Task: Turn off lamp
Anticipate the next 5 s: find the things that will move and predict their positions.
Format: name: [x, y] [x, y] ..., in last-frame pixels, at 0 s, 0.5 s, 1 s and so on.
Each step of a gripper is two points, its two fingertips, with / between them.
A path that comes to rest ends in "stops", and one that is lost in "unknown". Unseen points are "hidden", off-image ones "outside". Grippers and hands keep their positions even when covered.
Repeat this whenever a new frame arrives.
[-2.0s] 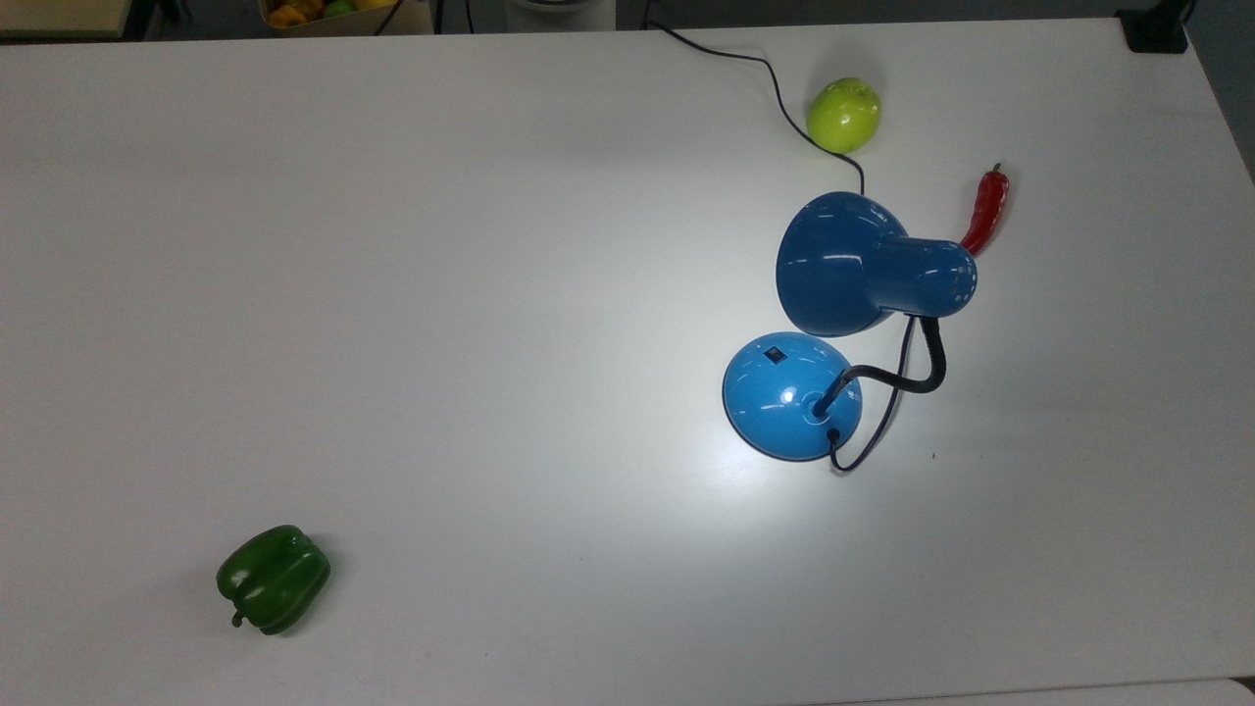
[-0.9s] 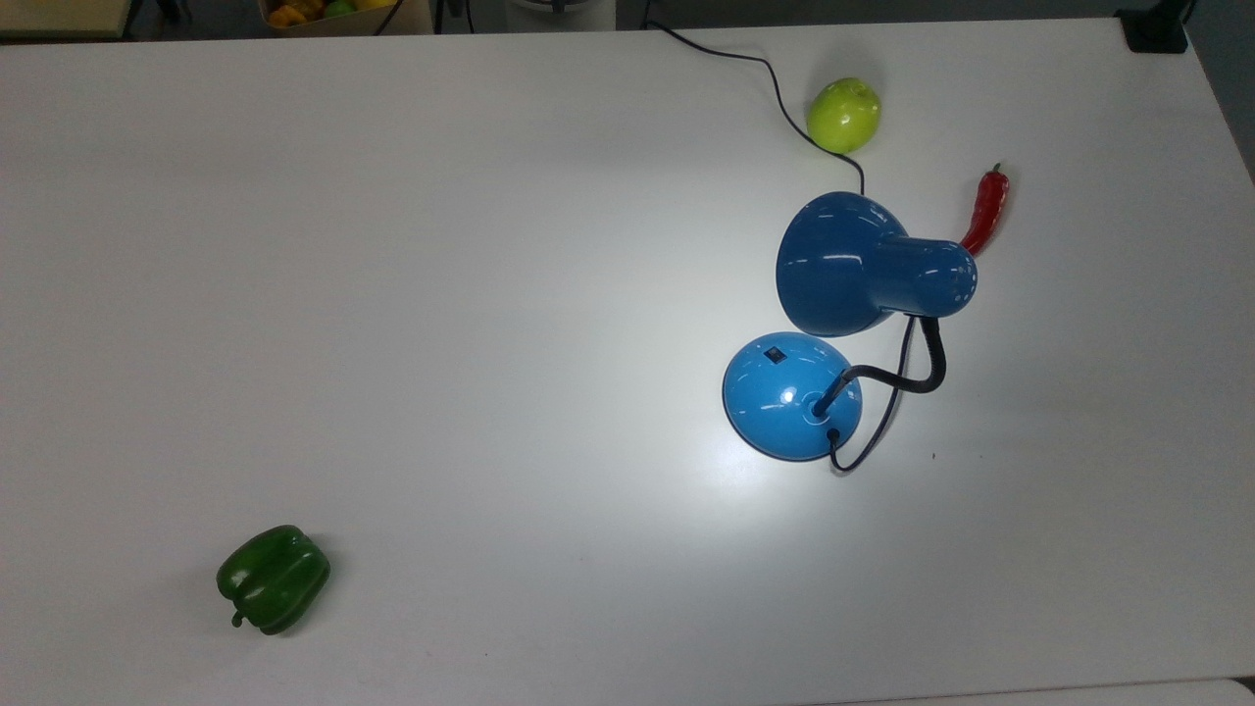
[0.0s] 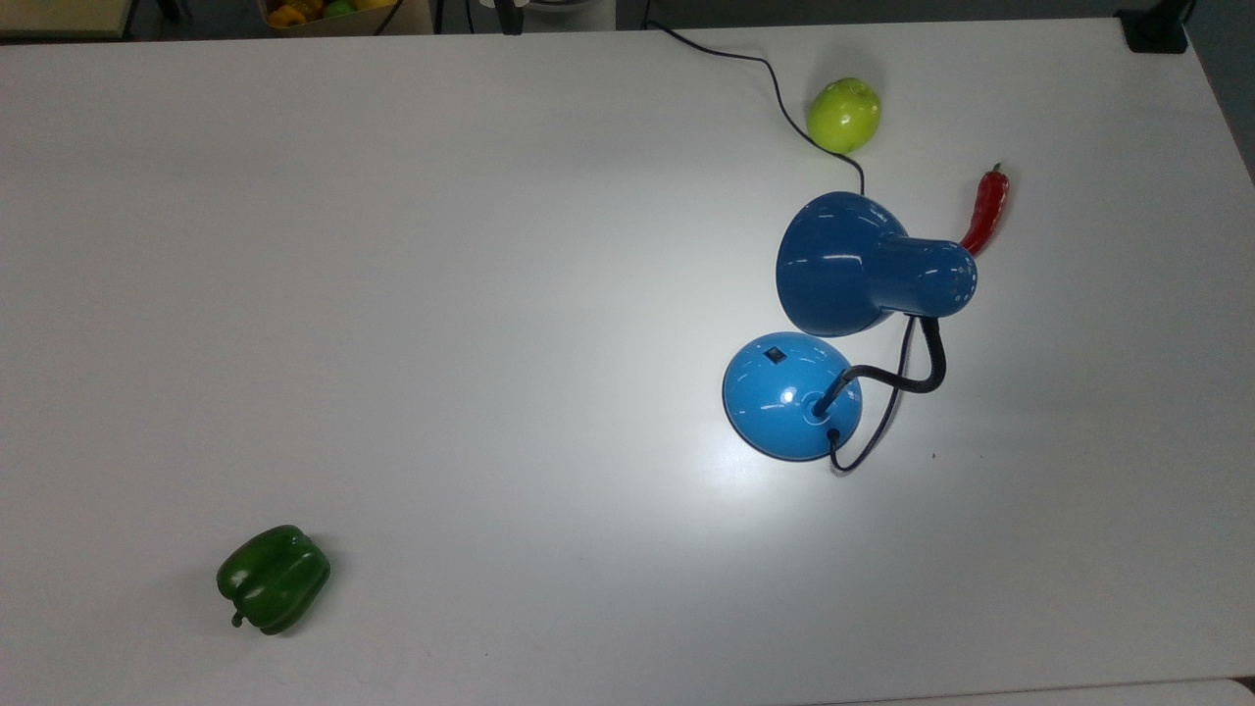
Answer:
gripper: [521, 38]/[522, 38] [542, 50]/[542, 50] [577, 108]/[578, 108] [593, 164]/[594, 164] [630, 227]/[631, 227] [693, 270]/[693, 270] [725, 303]/[726, 303] [751, 321]/[752, 321] [763, 339]/[763, 339] [768, 351]/[768, 352] [769, 353]/[769, 353]

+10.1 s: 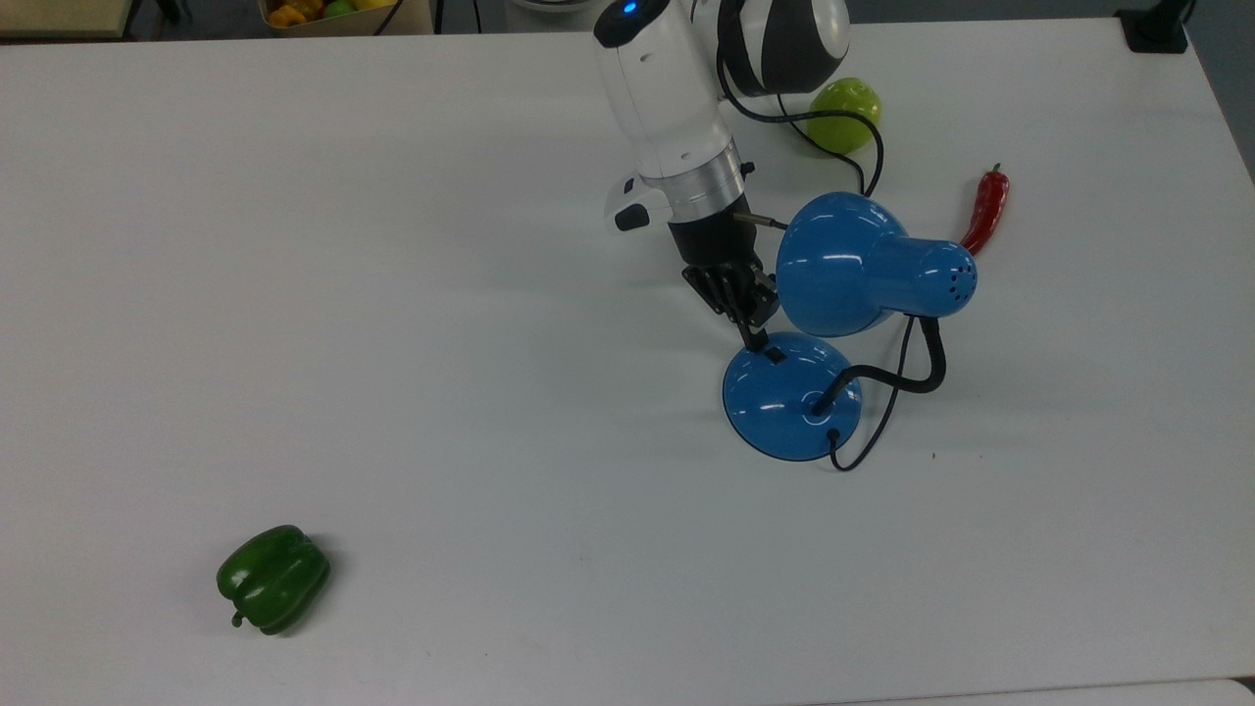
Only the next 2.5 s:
gripper: [760, 352]/[761, 353] [748, 310]/[750, 310] [631, 276]/[682, 283] [508, 172]/[593, 188] [492, 30]/[592, 41] [521, 14]/[627, 8]

